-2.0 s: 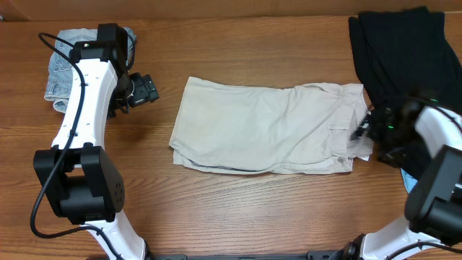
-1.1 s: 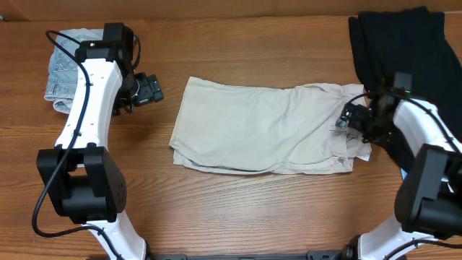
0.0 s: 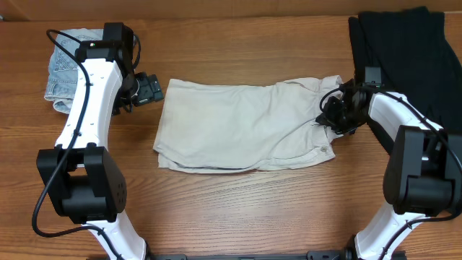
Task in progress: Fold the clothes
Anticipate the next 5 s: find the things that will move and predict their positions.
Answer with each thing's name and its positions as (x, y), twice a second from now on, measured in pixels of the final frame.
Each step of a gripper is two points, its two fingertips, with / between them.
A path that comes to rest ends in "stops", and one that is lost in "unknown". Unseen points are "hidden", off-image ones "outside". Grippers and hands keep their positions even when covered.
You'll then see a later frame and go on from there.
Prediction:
beige shorts: (246, 126) (265, 134) (295, 127) (258, 128) (235, 131) (220, 135) (212, 137) stops
robot's left gripper: (121, 111)/(155, 100) (121, 111)/(155, 100) (121, 111)/(155, 100) (121, 110)/(155, 98) (123, 108)/(157, 96) (123, 107)/(157, 95) (130, 108)/(164, 98) (162, 118)/(191, 117) (163, 126)/(191, 127) (171, 125)/(200, 128) (186, 128)/(187, 128)
robot's right gripper: (319, 122)/(321, 123) (340, 131)/(342, 133) (353, 105)/(355, 106) (276, 101)/(279, 102) (242, 109)/(245, 110) (183, 129)/(201, 129) (249, 113)/(271, 120) (286, 101)/(311, 112) stops

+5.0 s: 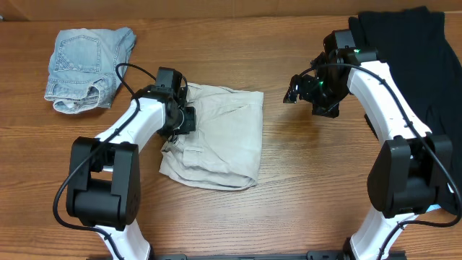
beige shorts: (214, 138) (192, 105) (137, 67) (88, 46) (97, 35) (98, 53) (93, 67) (89, 71) stops
robot's left gripper: (186, 128)/(187, 128) (177, 84)/(178, 84) (123, 26)/(125, 25) (34, 14)/(35, 12) (61, 13)/(61, 11) (69, 60)/(69, 59) (45, 108)/(74, 85) (69, 44)/(105, 35) (115, 34)/(152, 33) stops
robot's right gripper: (285, 101)/(313, 112) (285, 102)/(313, 112) (285, 102)/(313, 112) (287, 105)/(315, 115) (288, 108)/(316, 119) (288, 107)/(317, 118) (287, 107)/(317, 118) (290, 107)/(317, 116) (320, 75)/(361, 86) (330, 88)/(371, 95) (360, 43)/(411, 50)

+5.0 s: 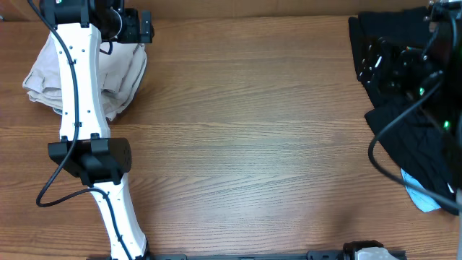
beige shorts: (88, 72) (88, 72) (88, 72) (88, 72) (88, 72) (87, 71) (86, 70) (82, 70) (71, 71) (62, 73) (59, 74)
folded blue denim shorts: (89, 73) (89, 73) (89, 73) (89, 73) (89, 73) (88, 73) (88, 74) (84, 74) (73, 75) (64, 77) (61, 77)
robot's left gripper: (117, 34)/(153, 33) (117, 34)/(153, 33) (117, 34)/(153, 33) (117, 34)/(153, 33) (117, 34)/(153, 33) (136, 45)/(167, 50) (142, 75)/(170, 79) (131, 71)/(159, 73) (122, 66)/(150, 70) (107, 74)/(136, 76) (105, 69)/(134, 71)
robot's right gripper: (360, 43)/(411, 50) (348, 118)/(391, 115) (333, 146)/(371, 142) stops

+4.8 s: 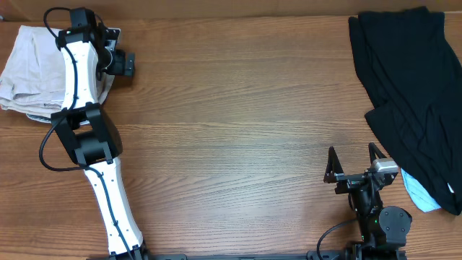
robot's left gripper: (104, 68)/(134, 70) (105, 72)/(134, 73) (63, 32)/(110, 30) (29, 81)/(93, 72) (22, 109)/(88, 101) (93, 107)/(140, 113) (124, 141)/(164, 149) (127, 153)/(165, 159) (122, 150)/(161, 156) stops

